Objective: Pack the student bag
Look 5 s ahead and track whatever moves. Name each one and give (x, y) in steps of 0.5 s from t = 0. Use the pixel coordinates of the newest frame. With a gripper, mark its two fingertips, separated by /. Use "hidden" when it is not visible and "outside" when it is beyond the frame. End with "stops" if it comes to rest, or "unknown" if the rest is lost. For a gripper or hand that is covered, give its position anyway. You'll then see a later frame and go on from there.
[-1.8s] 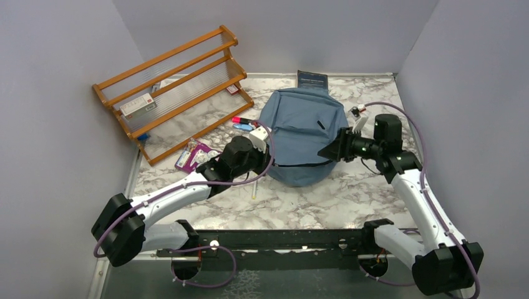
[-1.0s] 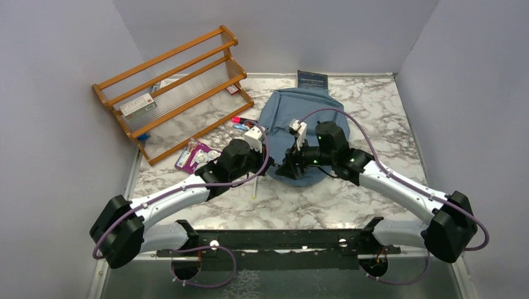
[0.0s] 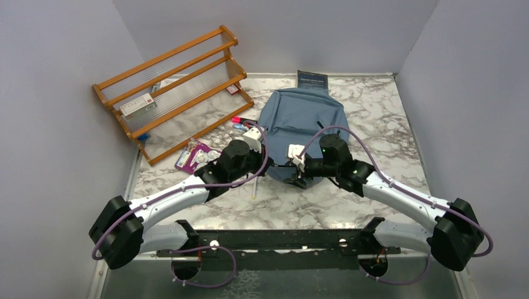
blue backpack: (303, 136) (303, 136) (303, 136) (303, 137) (304, 137) (304, 137) (306, 137) (306, 137) (308, 140) (310, 145) (312, 152)
robot's left gripper: (273, 160)/(273, 160) (273, 160)/(273, 160) (273, 160)/(273, 160) (272, 159)/(272, 159) (260, 138)/(260, 138) (267, 129)/(267, 129) (272, 128)/(272, 128) (271, 127)/(271, 127) (271, 127)/(271, 127) (272, 130)/(272, 130) (272, 134)/(272, 134)
robot's right gripper: (283, 181)/(284, 166) (282, 180)/(283, 166) (281, 179)/(282, 170) (284, 173)/(284, 173) (296, 171)/(296, 171) (304, 177)/(307, 168) (279, 161)/(285, 151) (272, 156)/(279, 147) (280, 156)/(280, 156) (290, 172)/(290, 172) (296, 180)/(296, 179)

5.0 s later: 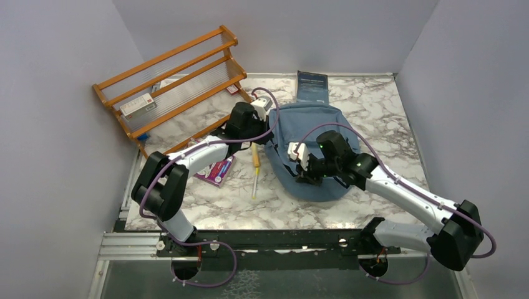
robot's left gripper: (272, 134)/(272, 134) (267, 127)/(274, 130) (284, 154)/(293, 160) (293, 157)/(303, 165) (299, 165)/(308, 175) (307, 177)/(315, 188) (320, 177)/(329, 190) (321, 183)/(330, 195) (325, 189)/(333, 201) (330, 195)/(332, 198) (332, 171)/(332, 171)
robot's right gripper: (296, 180)/(296, 179) (296, 183)/(300, 173) (319, 163)/(330, 160) (335, 170)/(352, 183) (347, 190)/(358, 203) (344, 198)/(347, 202) (343, 200)/(343, 200) (343, 198)/(343, 198) (343, 198)/(343, 198) (343, 198)/(343, 198) (345, 193)/(345, 193)

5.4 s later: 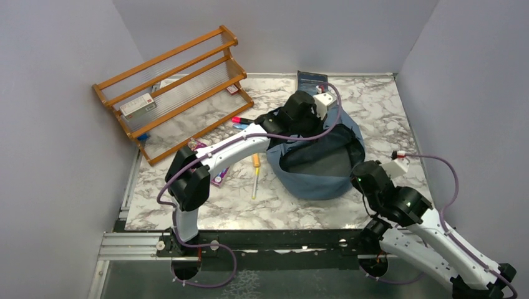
orange highlighter: (255, 154) (255, 154) (251, 156) (245, 159) stops
robot's left gripper: (323, 132)/(323, 132) (336, 123)/(336, 123) (335, 128)/(335, 128) (326, 122)/(326, 122) (301, 114)/(301, 114) (287, 130)/(287, 130) (277, 128)/(285, 132) (271, 122)/(286, 129) (270, 121)/(286, 130) (299, 142)/(309, 150) (295, 140)/(304, 147)
robot's right gripper: (356, 172)/(356, 172) (374, 144)/(374, 144) (373, 133)/(373, 133) (384, 138)/(384, 138) (385, 136)/(385, 137) (374, 134)/(383, 140) (342, 141)/(347, 145) (335, 150)/(339, 153) (356, 149)/(367, 155) (376, 135)/(389, 142) (349, 129)/(359, 134)

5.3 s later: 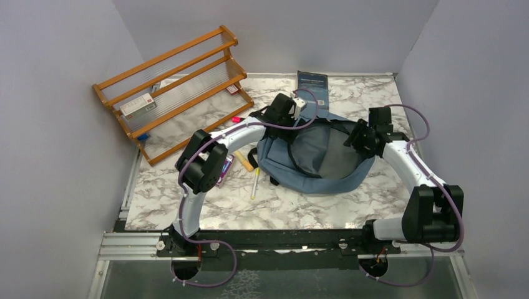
blue backpack: (316, 153) (318, 153) (321, 154) (323, 154) (323, 154) (325, 154) (325, 154) (324, 154) (321, 154) (322, 155) (332, 157)
robot's left gripper: (281, 129)/(294, 138) (278, 127)/(292, 137) (284, 132)/(298, 142) (284, 131)/(299, 141) (292, 112)/(307, 121) (328, 146)/(336, 154) (309, 165)/(316, 171) (305, 160)/(315, 170) (260, 125)/(281, 132) (261, 140)/(280, 145) (287, 156)/(304, 164)
robot's right gripper: (346, 144)/(357, 150) (363, 153)/(378, 164) (370, 153)/(386, 164) (351, 145)/(358, 151) (333, 139)/(334, 140) (325, 130)/(326, 130) (323, 124)/(324, 125) (328, 116)/(331, 118) (339, 135)/(345, 139) (340, 151)/(347, 155) (341, 156)/(349, 160)

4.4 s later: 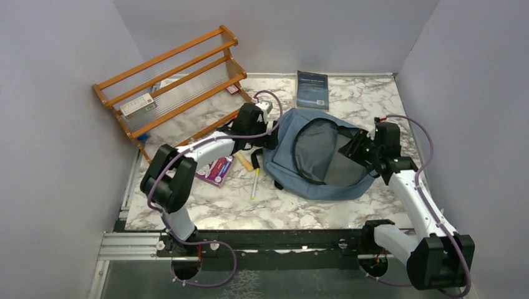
blue backpack: (321, 154) (330, 157) (339, 159) (345, 160) stops
dark blue book: (312, 90) (312, 90) (312, 90) (312, 90) (312, 90) (312, 90) (312, 90) (311, 91) (289, 95) (281, 96) (279, 97)
robot's left gripper: (258, 137)/(278, 143) (281, 151)/(299, 159) (287, 155)/(305, 163) (259, 123)/(279, 128) (245, 119)/(265, 123) (247, 121)/(267, 125) (246, 121)/(266, 125) (245, 121)/(264, 124) (245, 121)/(264, 124) (250, 111)/(269, 112) (263, 95)/(281, 98)
robot's right gripper: (340, 150)/(347, 154) (341, 155)/(348, 160) (344, 153)/(352, 157) (337, 128)/(348, 134) (323, 102)/(338, 110) (317, 93)/(332, 99) (316, 88)/(330, 92) (313, 89)/(324, 90) (295, 100)/(303, 97) (289, 109)/(299, 107) (297, 108)/(309, 108)

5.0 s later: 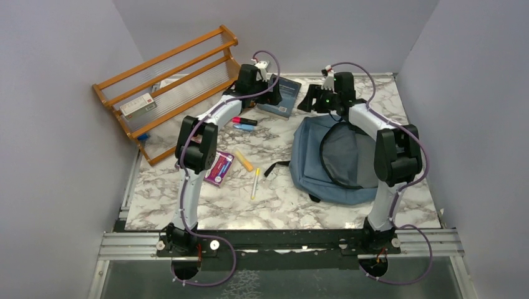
dark blue book: (279, 97) (279, 97) (279, 97) (285, 98) (288, 98) (288, 98) (288, 99) (287, 100) (289, 103) stops
robot's left gripper: (263, 95)/(281, 98) (264, 87)/(281, 91) (262, 94)/(279, 97) (270, 100)/(282, 102) (273, 100)/(273, 100) (273, 102)/(273, 102) (273, 102)/(273, 102) (272, 103)/(272, 103) (273, 106)/(273, 106) (274, 107)/(274, 107) (273, 109)/(282, 109)
robot's right gripper: (297, 108)/(309, 108) (295, 104)/(306, 106) (293, 108)/(304, 111) (296, 101)/(307, 106) (300, 103)/(310, 108) (297, 101)/(304, 107) (298, 100)/(302, 107) (298, 102)/(301, 108) (297, 104)/(304, 111) (299, 105)/(307, 111) (308, 106)/(318, 113)

